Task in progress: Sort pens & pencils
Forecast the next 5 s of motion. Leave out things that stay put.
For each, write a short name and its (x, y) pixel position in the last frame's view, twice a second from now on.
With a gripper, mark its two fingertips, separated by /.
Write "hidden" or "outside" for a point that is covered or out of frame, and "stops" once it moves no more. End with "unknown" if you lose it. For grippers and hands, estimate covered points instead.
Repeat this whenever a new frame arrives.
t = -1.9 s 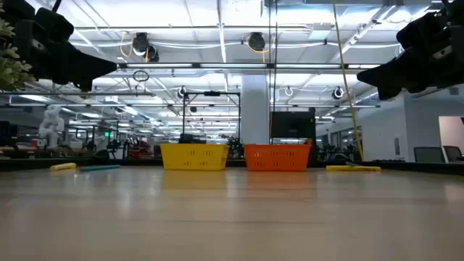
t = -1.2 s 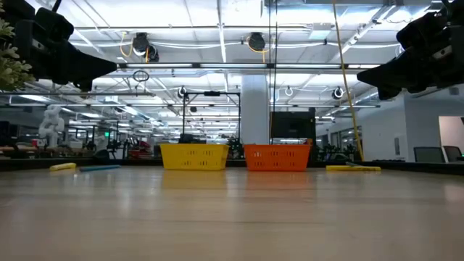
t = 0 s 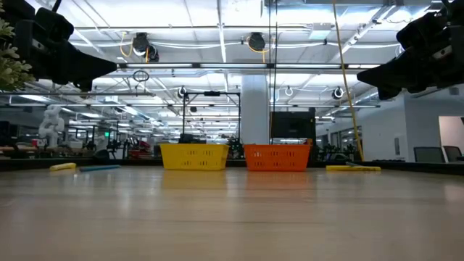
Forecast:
robot's left gripper: (116, 68)/(115, 67) (116, 68)/(115, 67) (116, 68)/(115, 67) (119, 43)/(118, 42) (142, 62)/(143, 61) (102, 117)/(109, 119) (70, 150)/(86, 154) (60, 166)/(73, 168) (68, 168)/(72, 169) (70, 167)/(72, 167) (77, 156)/(77, 156)

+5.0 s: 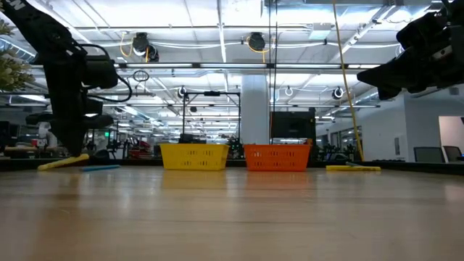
yellow highlighter pen: (64, 162) (54, 166) (57, 167) (57, 167) (55, 166) (53, 166) (52, 165) (52, 165) (54, 165) (58, 166) (112, 121)
robot's left gripper: (77, 156)/(77, 156) (88, 152)/(88, 152) (76, 160)/(86, 162) (78, 166)/(89, 168) (75, 167)/(81, 169) (77, 167)/(77, 167) (87, 156)/(87, 156) (70, 158)/(81, 160) (67, 167)/(78, 170) (74, 168)/(76, 169) (126, 118)/(127, 118)

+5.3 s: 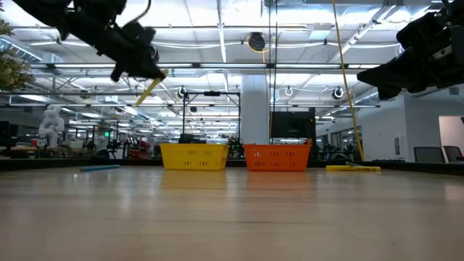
yellow highlighter pen: (152, 87) (160, 44) (162, 48) (178, 79) (188, 111) (199, 144) hidden hidden hidden hidden hidden
robot's left gripper: (168, 73)/(169, 72) (169, 27)/(168, 25) (172, 34)/(171, 32) (213, 78)/(214, 78) (216, 136)/(215, 137) (213, 133)/(213, 139) (210, 85)/(213, 89) (169, 24)/(167, 16) (150, 29)/(147, 21) stops
robot's right gripper: (364, 89)/(364, 89) (364, 89)/(364, 89) (364, 89)/(364, 89) (364, 89)/(364, 89) (364, 89)/(364, 89) (364, 89)/(364, 89) (364, 89)/(364, 89) (364, 89)/(364, 89) (364, 89)/(364, 89) (364, 89)/(364, 89) (356, 35)/(356, 35)

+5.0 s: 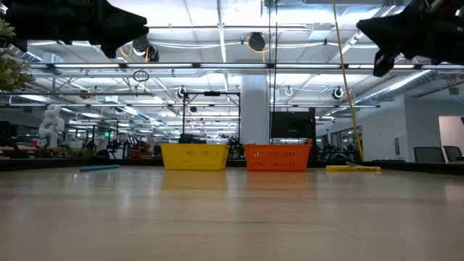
dark grey pen: (357, 165) (357, 165) (357, 165) (357, 165) (361, 166) (374, 169) (386, 170) stops
robot's left gripper: (150, 29)/(148, 21) (150, 30)/(148, 22) (150, 30)/(148, 23) (150, 30)/(148, 23) (150, 31)/(148, 24) (150, 35)/(148, 29) (150, 35)/(149, 29) (150, 35)/(149, 29) stops
robot's right gripper: (356, 35)/(356, 35) (310, 92)/(311, 93) (338, 154)/(341, 153) (344, 160)/(343, 156) (343, 172)/(342, 169) (326, 143)/(327, 142) (360, 147)/(363, 143) (363, 158)/(365, 154) (362, 160)/(364, 156) (367, 164)/(367, 159) (375, 167)/(375, 163)

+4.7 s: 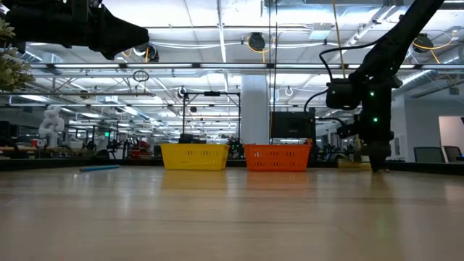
yellow highlighter pen: (356, 166) (357, 168) (357, 168) (357, 168) (364, 168) (367, 167) (361, 155) (315, 99) (305, 66) (274, 63) (252, 49)
robot's left gripper: (150, 38)/(149, 32) (150, 41)/(149, 36) (150, 41)/(149, 35) (150, 41)/(149, 35) (150, 41)/(149, 35) (150, 41)/(149, 35) (150, 41)/(149, 36) (150, 37)/(149, 30) (160, 35)/(158, 27) (184, 50)/(183, 44) (242, 66)/(241, 54)
robot's right gripper: (376, 166)/(376, 162) (365, 162)/(367, 159) (356, 150)/(365, 150) (358, 158)/(368, 158) (362, 166)/(372, 166) (363, 167)/(371, 167) (357, 157)/(359, 157) (292, 87)/(292, 88) (300, 52)/(300, 53) (284, 51)/(284, 53) (240, 36)/(240, 38)

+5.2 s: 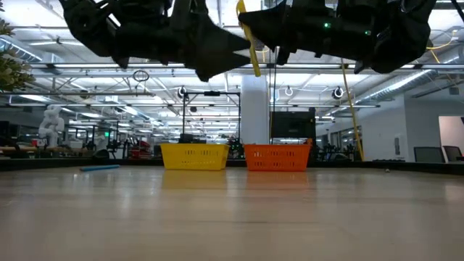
yellow highlighter pen: (249, 38) (246, 29) (246, 28) (244, 35) (195, 25) (157, 23) (159, 38) (190, 105) hidden hidden hidden
robot's left gripper: (251, 57)/(250, 41) (264, 61)/(267, 46) (262, 48)/(263, 42) (258, 54)/(259, 53) (206, 46)/(207, 45) (159, 35)/(159, 33) (175, 63)/(175, 62) (196, 126)/(197, 126) (186, 148)/(186, 149) (186, 128)/(187, 130) (183, 44)/(183, 39)
robot's right gripper: (241, 22)/(241, 24) (242, 8)/(242, 10) (240, 11)/(240, 13) (239, 14)/(239, 17) (261, 14)/(262, 32) (285, 27)/(284, 40) (285, 27)/(283, 40) (284, 31)/(283, 44) stops

